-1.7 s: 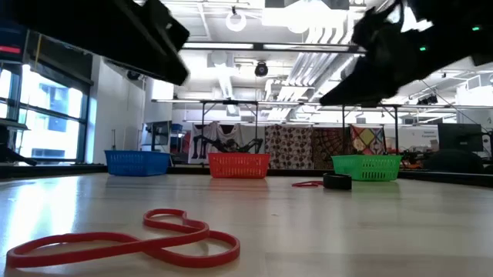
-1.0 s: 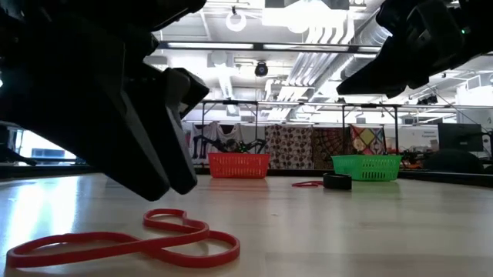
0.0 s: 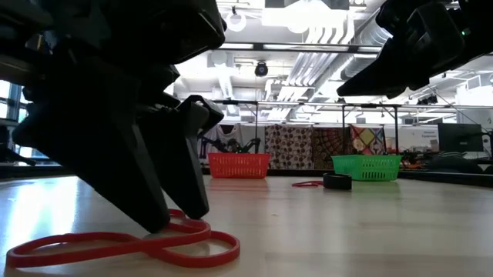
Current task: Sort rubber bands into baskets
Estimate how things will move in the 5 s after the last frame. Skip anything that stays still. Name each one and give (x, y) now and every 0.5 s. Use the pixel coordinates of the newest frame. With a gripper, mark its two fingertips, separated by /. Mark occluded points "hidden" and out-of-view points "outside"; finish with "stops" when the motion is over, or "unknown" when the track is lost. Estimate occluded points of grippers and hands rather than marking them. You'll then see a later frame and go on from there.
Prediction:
red rubber band: (128, 240) (123, 232) (173, 143) (169, 120) (156, 128) (147, 137) (138, 150) hidden hidden hidden hidden
robot's left gripper: (196, 220)/(157, 231) (160, 220)/(159, 221) (189, 79)/(189, 79) (179, 68)/(179, 68) (157, 91)/(157, 91) (145, 102)/(145, 102) (143, 136)/(143, 136) (143, 143)/(144, 144) (161, 137)/(166, 140) (183, 120)/(188, 123) (201, 72)/(204, 66)
robot's right gripper: (338, 92)/(338, 92) (339, 93)/(339, 93) (339, 93)/(339, 93) (339, 94)/(339, 94) (340, 96)/(340, 96) (341, 97)/(341, 97) (341, 97)/(341, 97) (343, 102)/(343, 102) (345, 107)/(345, 107) (337, 119)/(340, 121) (335, 153)/(341, 152)

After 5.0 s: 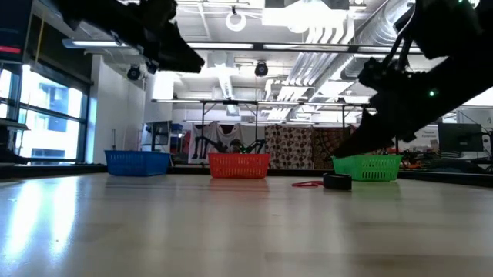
wide black rubber band: (337, 182) (337, 182) (335, 172) (347, 132) (362, 126) (373, 140) (369, 151) hidden hidden hidden hidden
robot's left gripper: (201, 72)/(204, 66) (195, 45)/(195, 38) (187, 34)/(186, 24) (189, 34)/(187, 24) (198, 72)/(196, 66) (201, 74)/(199, 67) (203, 70)/(201, 63) (203, 70)/(201, 63) (203, 70)/(201, 63) (203, 70)/(200, 62) (202, 68)/(197, 60)
robot's right gripper: (335, 153)/(341, 152) (337, 179)/(342, 175) (339, 175)/(339, 175) (340, 114)/(340, 114) (364, 124)/(365, 124) (376, 137)/(376, 137) (368, 150)/(368, 150) (364, 165)/(366, 164) (352, 144)/(359, 142) (353, 121)/(360, 121) (389, 110)/(387, 114)

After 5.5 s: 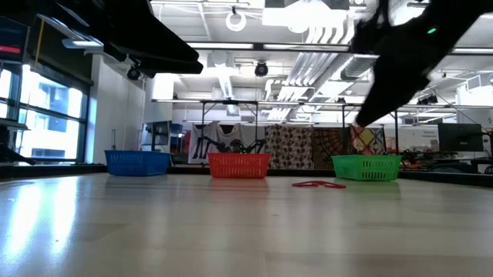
red rubber band: (318, 185) (318, 185) (318, 183) (312, 173) (289, 147) (283, 133) (282, 130) (280, 129) (280, 127) (280, 121) (277, 121)
robot's left gripper: (202, 68)/(198, 58) (202, 68)/(198, 59) (202, 69)/(197, 60) (202, 69)/(198, 60) (203, 70)/(200, 61) (205, 66)/(203, 56) (215, 56)/(212, 42) (247, 88)/(250, 82) (257, 77)/(263, 64) (256, 88)/(267, 75) (264, 80)/(270, 73)
robot's right gripper: (360, 121)/(362, 124) (318, 167)/(324, 166) (317, 188)/(320, 187) (309, 158)/(309, 158) (284, 109)/(284, 109) (277, 86)/(277, 86) (276, 83)/(276, 83) (275, 79)/(275, 79) (275, 78)/(275, 78) (273, 72)/(273, 72) (271, 67)/(271, 67)

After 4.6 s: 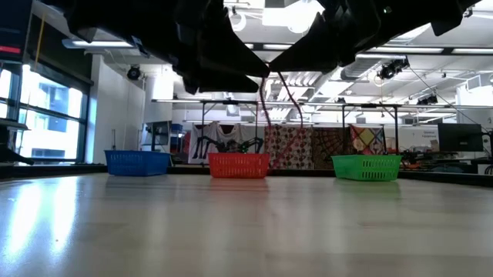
red rubber band: (280, 119) (277, 121) (249, 109) (196, 108) (144, 110) (136, 114) (130, 135) (139, 140) (144, 146) hidden hidden
robot's left gripper: (258, 88)/(268, 74) (265, 80)/(268, 76) (254, 69)/(254, 69) (204, 59)/(204, 59) (151, 82)/(151, 82) (141, 91)/(141, 91) (129, 105)/(129, 105) (146, 115)/(146, 115) (143, 127)/(143, 127) (137, 142)/(140, 142) (146, 121)/(150, 122)
robot's right gripper: (271, 69)/(271, 69) (271, 66)/(271, 66) (271, 65)/(271, 69) (276, 61)/(277, 67) (279, 68)/(280, 72) stops

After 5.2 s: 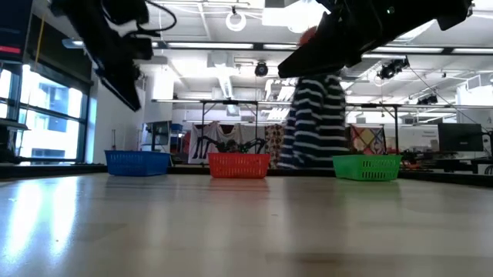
wide black rubber band: hidden hidden hidden hidden hidden hidden hidden hidden hidden (153, 86) (199, 60)
robot's left gripper: (139, 111)/(141, 109) (68, 111)/(55, 105) outside outside outside outside outside outside outside outside (230, 65)/(230, 64)
robot's right gripper: (280, 70)/(281, 75) (281, 72)/(282, 77) (281, 73)/(282, 77) (281, 73)/(282, 77) (282, 73)/(282, 78) (282, 74)/(282, 78) (282, 74)/(282, 78) (282, 74)/(282, 79) (282, 75)/(283, 79) (293, 32)/(284, 40) (316, 4)/(298, 19)

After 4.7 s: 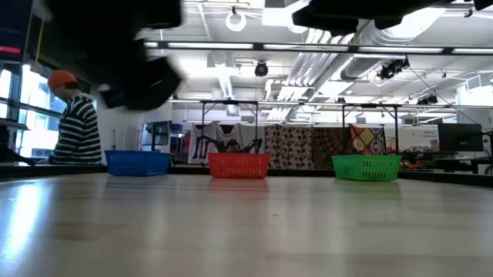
wide black rubber band: (153, 86) (229, 42) (282, 37) (296, 33) (300, 34) (298, 46) (301, 78) (327, 113) hidden hidden hidden
robot's left gripper: (142, 109)/(142, 108) (245, 49)/(245, 49) (282, 36)/(282, 35) (310, 31)/(310, 30) (309, 36)/(309, 29) (290, 71)/(292, 51) (280, 72)/(281, 53) (275, 76)/(275, 56) (267, 74)/(265, 54) stops
robot's right gripper: (307, 14)/(293, 23) (318, 2)/(299, 17) (302, 8)/(287, 21) (313, 13)/(296, 26) (305, 22)/(304, 23) (311, 31)/(311, 31) (308, 66)/(308, 66) (325, 109)/(325, 109) (349, 135)/(349, 135) (361, 154)/(365, 154) (356, 134)/(361, 134)

